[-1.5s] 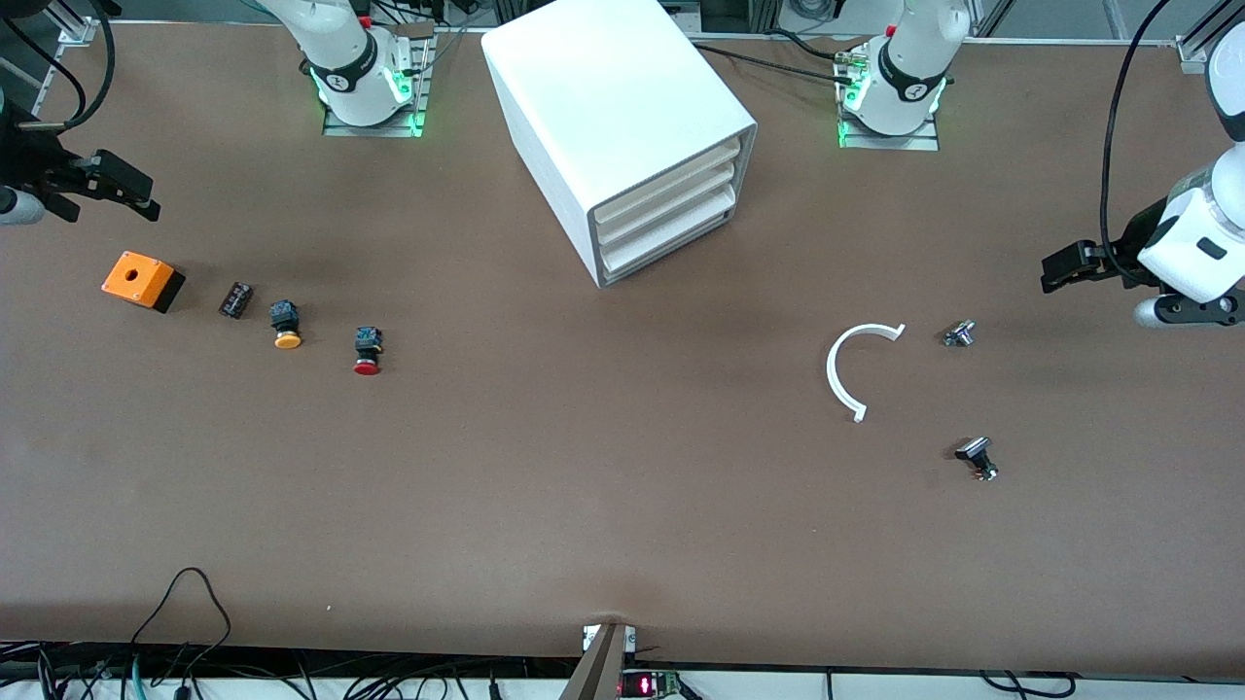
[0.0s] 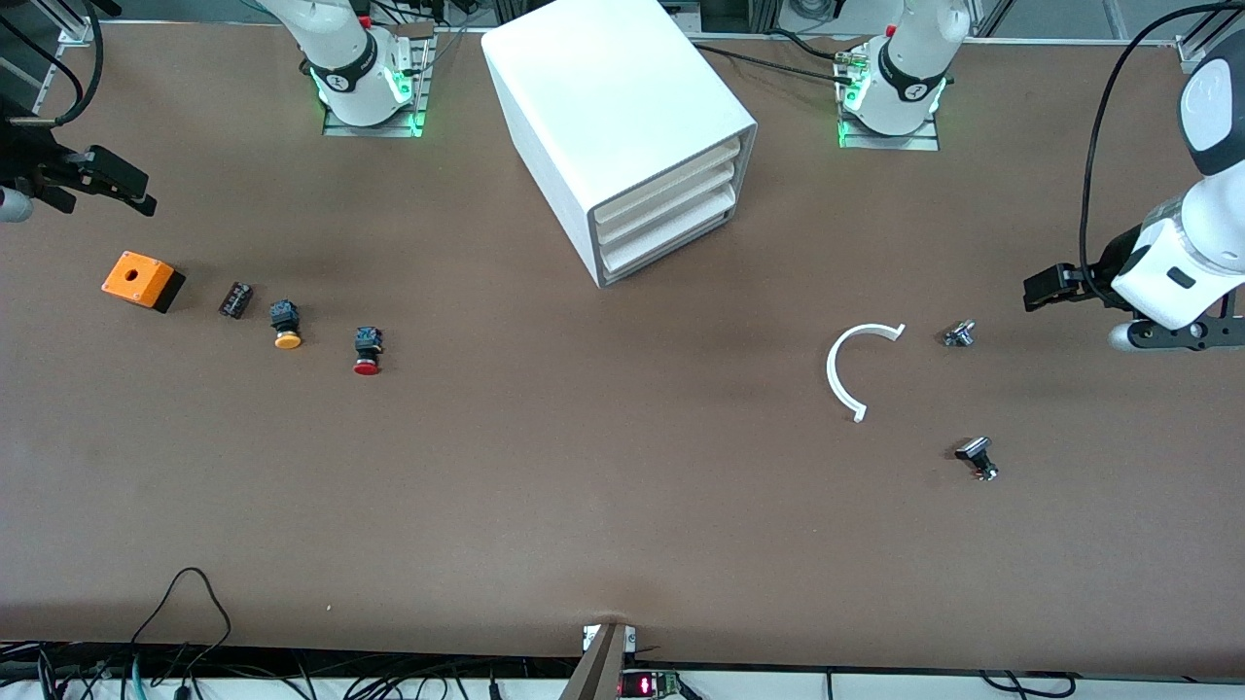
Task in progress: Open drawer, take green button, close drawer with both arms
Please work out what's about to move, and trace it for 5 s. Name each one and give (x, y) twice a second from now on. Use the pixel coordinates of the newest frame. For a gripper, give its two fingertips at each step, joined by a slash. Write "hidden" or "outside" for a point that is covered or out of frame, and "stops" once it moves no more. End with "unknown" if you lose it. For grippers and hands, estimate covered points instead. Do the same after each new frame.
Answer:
white drawer: (630, 189) (630, 189) (630, 189) (630, 189) (630, 189) (630, 189) (630, 189) (630, 189) (665, 228) (695, 261) (696, 263)
robot's left gripper: (1028, 304)/(1101, 301) (998, 314)/(1065, 311) (915, 321)/(968, 321) (786, 301)/(829, 301) (721, 259)/(754, 263) (697, 233)/(723, 242) (681, 219)/(705, 226) (677, 216)/(688, 220) (713, 264)/(717, 265) (742, 299)/(748, 302) (759, 315)/(785, 328)
robot's right gripper: (75, 207)/(150, 210) (79, 211)/(152, 215) (62, 221)/(138, 226) (98, 260)/(170, 263) (107, 266)/(178, 268) (110, 267)/(181, 269) (110, 267)/(181, 269) (112, 267)/(182, 269) (115, 270)/(185, 272) (133, 287)/(201, 288) (189, 318)/(257, 311)

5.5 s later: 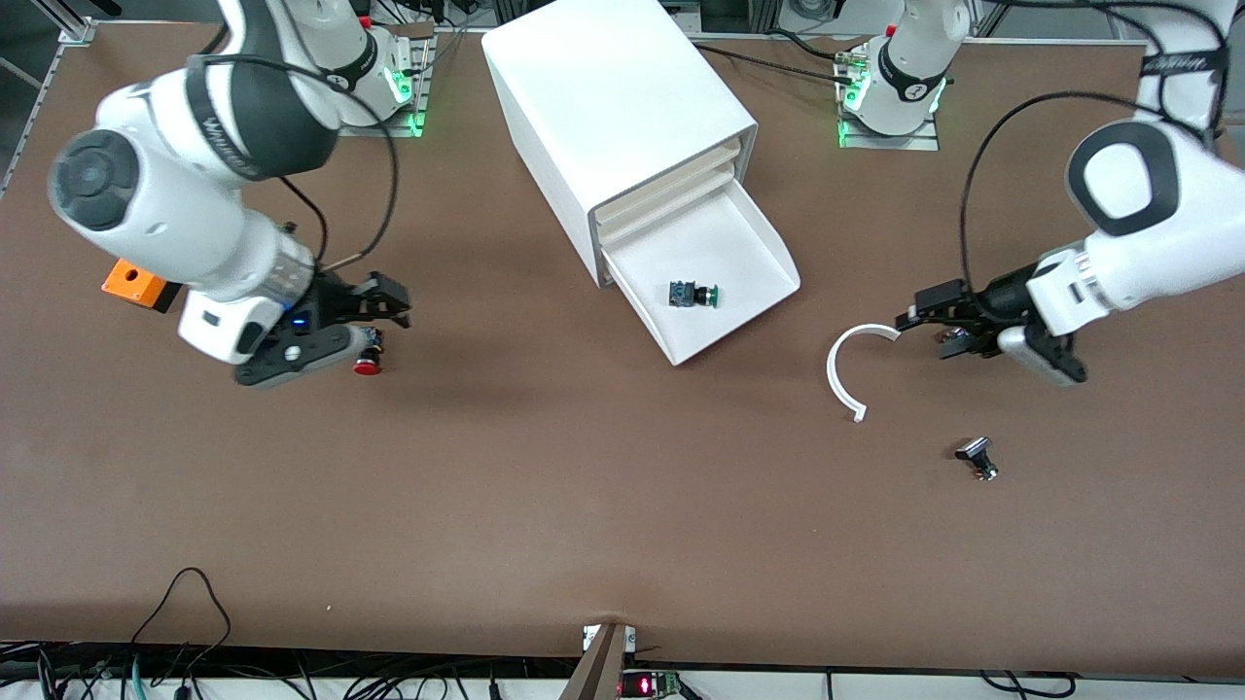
robot's left gripper: (896, 327)/(936, 353) (1019, 276)/(1077, 306) (1088, 275)/(1169, 294) (1074, 285)/(1155, 292) stops
robot's right gripper: (334, 347)/(398, 324) (490, 338)/(540, 294) (615, 321)/(649, 271) (653, 311)/(677, 262) (659, 312)/(675, 265) (666, 306)/(679, 260) (671, 308)/(683, 262) (674, 316)/(686, 271) (681, 320)/(688, 287) (670, 331)/(676, 308) (675, 321)/(680, 301)

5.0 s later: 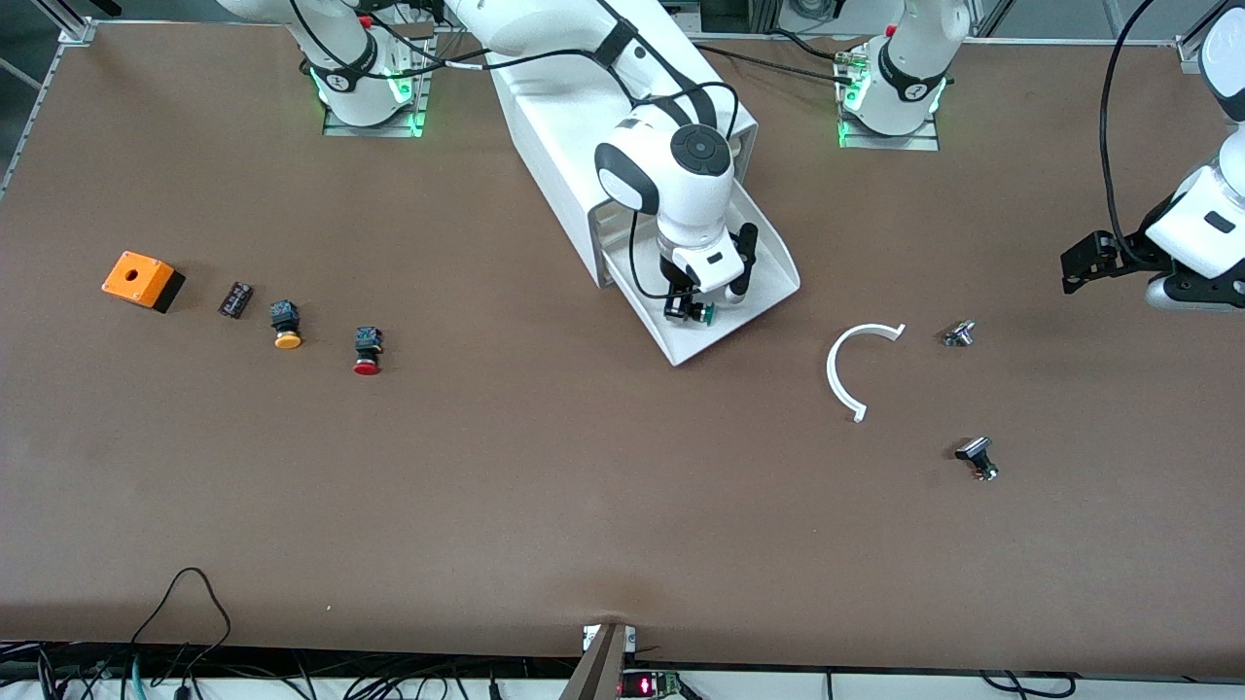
white drawer: (696, 264) (696, 264) (696, 264) (696, 264) (696, 264) (696, 264) (696, 264) (696, 264) (696, 264) (684, 253) (653, 213)
green push button: (689, 309) (698, 301) (675, 301) (559, 350) (462, 381) (412, 382) (372, 370) (380, 359) (399, 352) (413, 344) (420, 338)
robot's left gripper: (1069, 287)/(1148, 290) (1064, 288)/(1143, 291) (1061, 288)/(1139, 291) (1046, 284)/(1120, 287) (1013, 279)/(1078, 281) (921, 307)/(978, 298) (818, 340)/(867, 322) (757, 355)/(799, 334) (739, 344)/(781, 323) (719, 326)/(761, 305) (684, 278)/(728, 261)
robot's right gripper: (675, 321)/(680, 302) (687, 310)/(693, 290) (652, 311)/(663, 290) (543, 352)/(561, 331) (426, 381)/(451, 365) (406, 367)/(432, 360) (344, 347)/(368, 344) (371, 338)/(395, 339) (391, 331)/(414, 333) (402, 329)/(424, 330) (400, 330)/(434, 330)

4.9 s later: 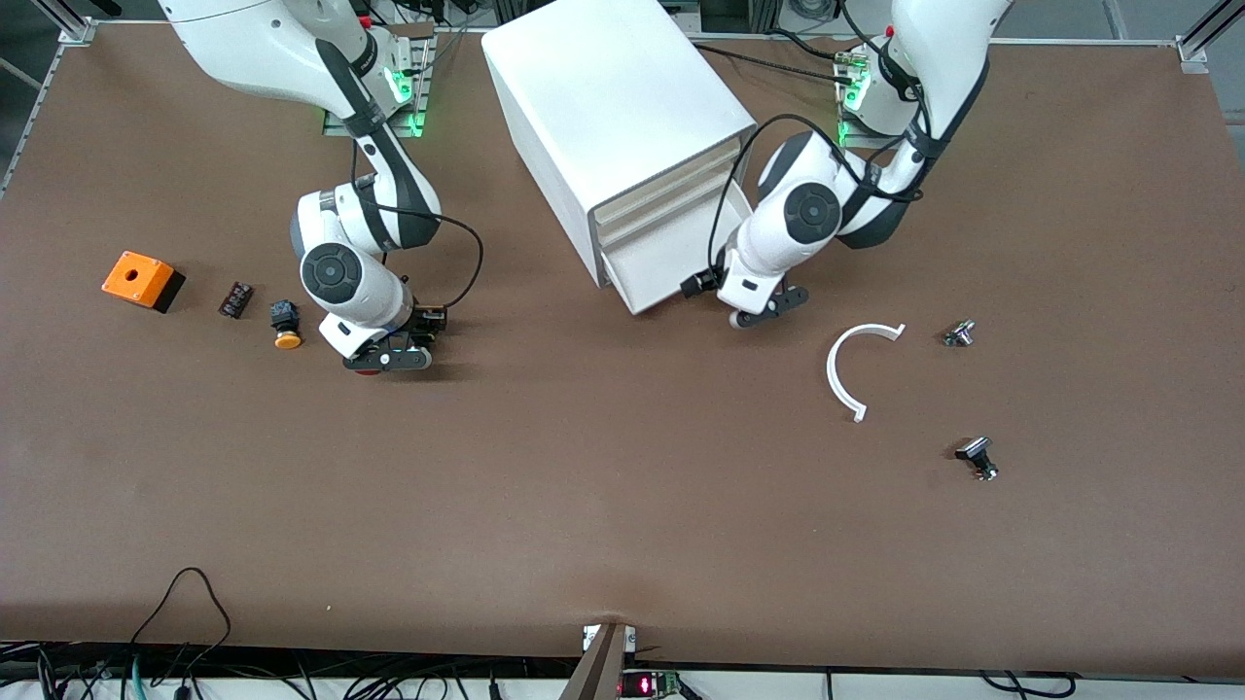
white drawer: (657, 218) (632, 190) stops
robot's left gripper: (690, 289)/(733, 271) (663, 240)/(708, 227) (667, 248)/(713, 234) (779, 338)/(821, 317) (882, 312)/(933, 299) (1005, 278)/(1074, 276) (1034, 273)/(1112, 276) stops
robot's right gripper: (402, 330)/(431, 330) (380, 333)/(432, 333) (333, 339)/(391, 345) (263, 337)/(327, 349) (151, 336)/(220, 347) (57, 267)/(133, 276) (34, 238)/(111, 250) (37, 214)/(114, 222) (46, 215)/(123, 222) (50, 235)/(127, 242) (52, 235)/(128, 242)

